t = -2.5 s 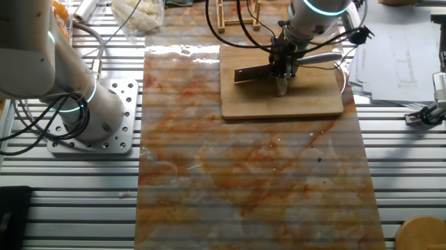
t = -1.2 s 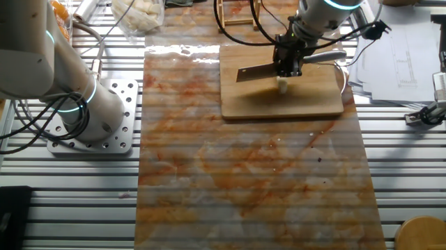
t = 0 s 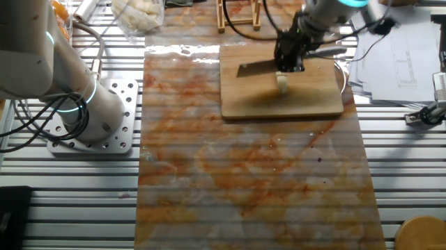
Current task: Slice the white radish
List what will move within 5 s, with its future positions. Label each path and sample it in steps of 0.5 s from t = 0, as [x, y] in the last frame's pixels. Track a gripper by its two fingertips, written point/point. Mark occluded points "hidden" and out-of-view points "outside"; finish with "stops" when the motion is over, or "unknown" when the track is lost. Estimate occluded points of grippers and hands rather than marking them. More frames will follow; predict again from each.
cleaver with silver handle: [288, 61] [287, 66] [287, 67] [287, 71] [286, 72] [287, 68] [288, 73] [288, 76] stops
gripper: [274, 70]/[274, 71] [274, 74]/[274, 75] [274, 77]/[274, 77] [273, 80]/[273, 81] [273, 82]/[273, 82] [274, 77]/[274, 78] [275, 82]/[275, 83] stops

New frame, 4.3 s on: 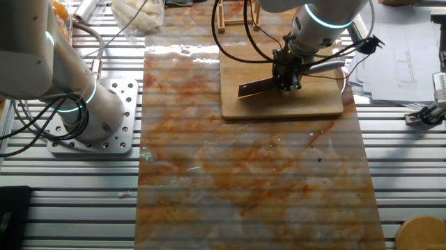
cleaver with silver handle: [289, 79] [289, 79] [289, 80] [290, 74] [292, 67] [291, 66] [289, 67] [287, 69] [284, 71] [282, 73] [280, 73]
gripper: [275, 87]/[275, 87] [275, 83]/[276, 84] [276, 87]/[276, 87] [276, 80]/[276, 81] [276, 72]/[276, 72] [275, 68]/[275, 69] [274, 74]/[274, 74] [270, 75]/[270, 75] [269, 79]/[269, 79] [266, 81]/[266, 82] [264, 82]/[264, 82]

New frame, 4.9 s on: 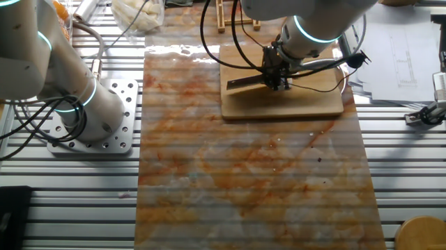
cleaver with silver handle: [280, 75] [281, 66] [282, 56] [279, 38] [271, 15] [266, 3] [268, 9] [270, 19] [269, 22] [268, 26] [268, 26]
gripper: [264, 82]/[264, 82] [264, 82]/[264, 82] [267, 63]/[267, 63] [266, 50]/[266, 50] [255, 19]/[255, 19] [250, 12]/[250, 12] [254, 18]/[254, 18] [257, 27]/[257, 27] [257, 29]/[257, 30] [256, 27]/[257, 32] [255, 10]/[256, 22]

